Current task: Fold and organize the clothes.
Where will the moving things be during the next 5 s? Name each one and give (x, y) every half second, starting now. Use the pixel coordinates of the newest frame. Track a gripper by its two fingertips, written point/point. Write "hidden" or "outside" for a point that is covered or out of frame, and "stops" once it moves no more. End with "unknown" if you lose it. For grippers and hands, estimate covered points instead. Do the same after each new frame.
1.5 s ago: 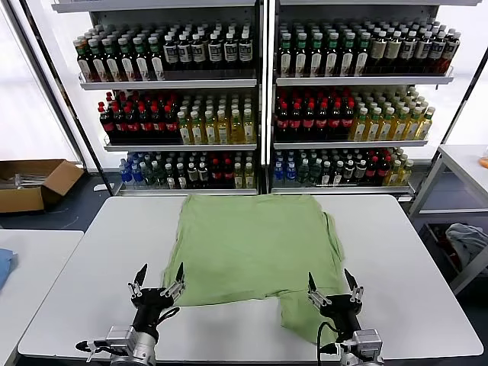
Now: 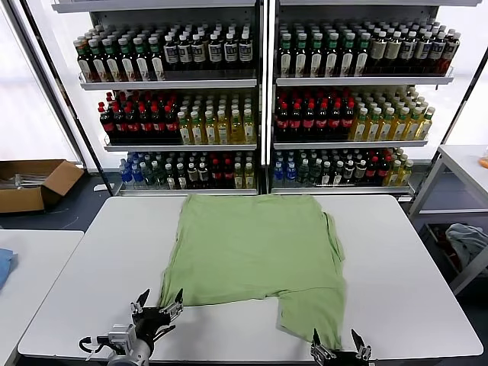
green polo shirt: (258, 254) (258, 254) (258, 254) (258, 254) (258, 252) (257, 244) (256, 232) stops
robot's left gripper: (150, 291)/(181, 290) (151, 295)/(182, 293) (160, 298)/(181, 298) (172, 300)/(176, 300) (173, 292)/(175, 292) (171, 265)/(173, 265) (176, 244)/(177, 244) (179, 233)/(180, 233) (177, 230)/(181, 230) (164, 233)/(184, 232) (157, 236)/(185, 235)
robot's right gripper: (350, 334)/(314, 332) (348, 338)/(313, 336) (345, 338)/(318, 336) (336, 332)/(331, 332) (339, 309)/(337, 308) (343, 275)/(341, 274) (339, 236)/(337, 236) (321, 219)/(319, 219) (314, 222)/(309, 222) (321, 229)/(299, 225) (336, 226)/(307, 219)

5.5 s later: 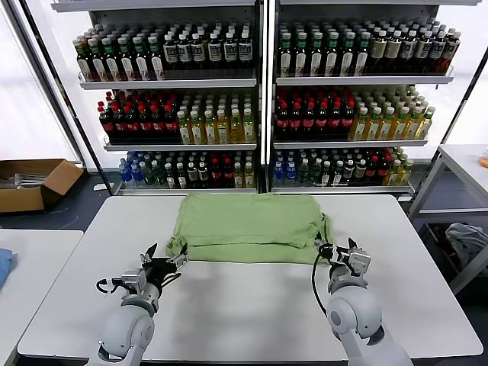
green polo shirt: (254, 229) (254, 229) (254, 229) (254, 230) (254, 232) (257, 238) (263, 255) (269, 287) stops
robot's left gripper: (158, 245)/(186, 244) (156, 249)/(184, 249) (154, 250)/(181, 252) (158, 255)/(175, 257) (171, 257)/(173, 258) (169, 256)/(170, 256) (170, 284)/(171, 284) (164, 329)/(166, 329) (158, 327)/(179, 329) (150, 314)/(186, 317) (153, 293)/(186, 296)
robot's right gripper: (351, 243)/(321, 237) (353, 249)/(324, 244) (349, 253)/(320, 249) (342, 260)/(321, 257) (333, 261)/(328, 261) (338, 260)/(335, 260) (354, 291)/(351, 290) (372, 324)/(366, 324) (390, 324)/(360, 321) (390, 304)/(353, 300) (369, 276)/(336, 273)

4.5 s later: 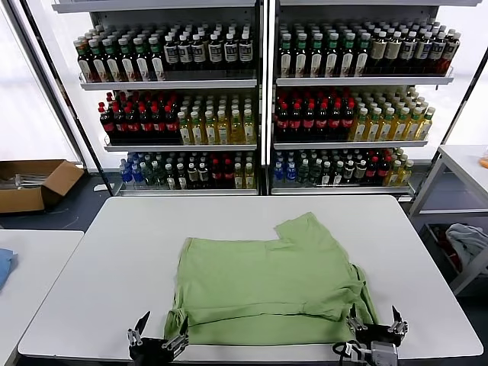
robot's left gripper: (150, 314)/(186, 317) (153, 293)/(186, 296) (163, 269)/(194, 274) (172, 240)/(199, 245) (182, 230)/(207, 233) (181, 234)/(205, 237) (181, 239)/(206, 242) (189, 244)/(204, 245) (198, 246)/(199, 246) (194, 236)/(195, 236) (191, 238)/(192, 238)
robot's right gripper: (390, 304)/(353, 300) (369, 276)/(336, 273) (348, 243)/(319, 240) (334, 215)/(307, 213) (326, 209)/(300, 208) (325, 212)/(300, 211) (323, 218)/(299, 216) (317, 222)/(305, 221) (315, 225)/(313, 225) (318, 217)/(316, 217) (325, 214)/(323, 214)

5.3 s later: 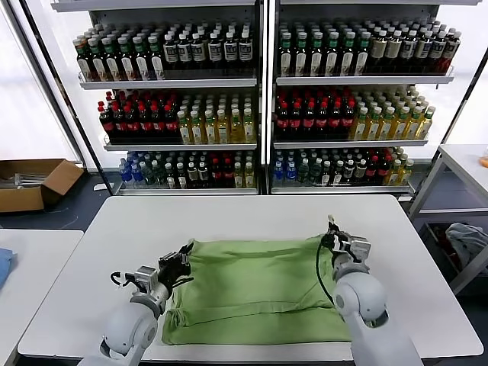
green polo shirt: (269, 292) (270, 300) (271, 307) (271, 308) (271, 308) (271, 308) (271, 308) (271, 308) (265, 307) (251, 305) (236, 303)
robot's left gripper: (191, 244)/(192, 244) (190, 258)/(191, 259) (188, 277)/(189, 278) (190, 288)/(192, 289) (181, 279)/(193, 282) (166, 277)/(196, 283) (167, 290)/(198, 292) (163, 300)/(194, 300) (173, 302)/(190, 302) (182, 301)/(184, 301) (144, 282)/(146, 282)
robot's right gripper: (335, 226)/(333, 226) (347, 257)/(345, 257) (352, 279)/(350, 279) (353, 286)/(351, 286) (362, 285)/(347, 283) (387, 270)/(352, 264) (387, 264)/(352, 257) (383, 264)/(348, 258) (383, 263)/(348, 258) (384, 263)/(349, 257) (382, 259)/(347, 254)

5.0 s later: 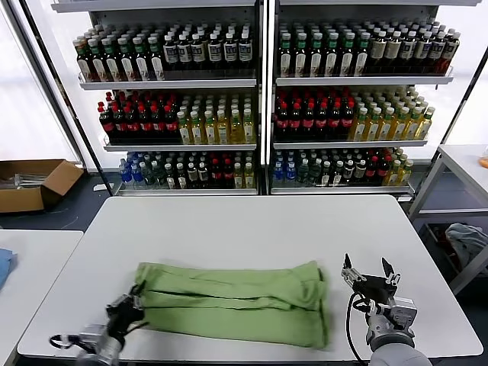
green polo shirt: (236, 303) (181, 296) (142, 291) (162, 293) (169, 294) stops
robot's left gripper: (144, 282)/(146, 282) (45, 257)/(47, 257) (74, 256)/(76, 256) (145, 264)/(147, 265) (177, 268)/(179, 268) (195, 280)/(197, 280) (203, 285)/(215, 288) (190, 262)/(217, 261) (120, 261)/(151, 259) (118, 276)/(148, 273) (117, 282)/(147, 280)
robot's right gripper: (382, 259)/(347, 254) (385, 258)/(350, 252) (388, 260)/(352, 253) (387, 265)/(351, 257) (387, 270)/(351, 262) (387, 273)/(351, 265) (385, 273)/(350, 265) (381, 273)/(346, 266) (375, 268)/(340, 262) (379, 269)/(344, 262) (380, 272)/(344, 265)

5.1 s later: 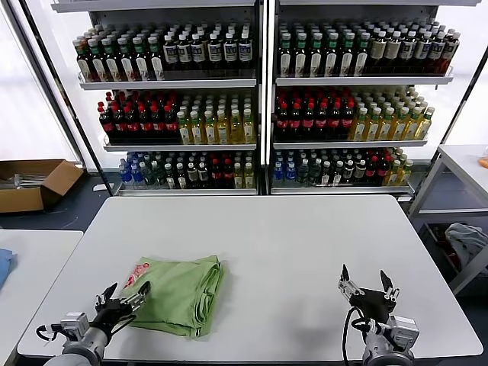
green polo shirt: (171, 296) (172, 296) (173, 296) (152, 290) (68, 272) (84, 269) (167, 262) (202, 264) (215, 276) stops
robot's left gripper: (118, 284)/(148, 282) (124, 287)/(147, 285) (135, 286)/(141, 285) (115, 273)/(117, 273) (20, 251)/(23, 251) (65, 244)/(67, 243) (192, 243)/(194, 244) (229, 243)/(238, 244) (211, 239)/(237, 241) (155, 240)/(186, 239) (135, 248)/(167, 245)
robot's right gripper: (380, 272)/(344, 266) (380, 271)/(344, 265) (379, 271)/(344, 264) (375, 268)/(340, 261) (370, 265)/(336, 259) (371, 271)/(338, 264) (381, 282)/(346, 274) (375, 283)/(340, 276) (334, 283)/(304, 277) (272, 272)/(245, 268) (260, 272)/(236, 269)

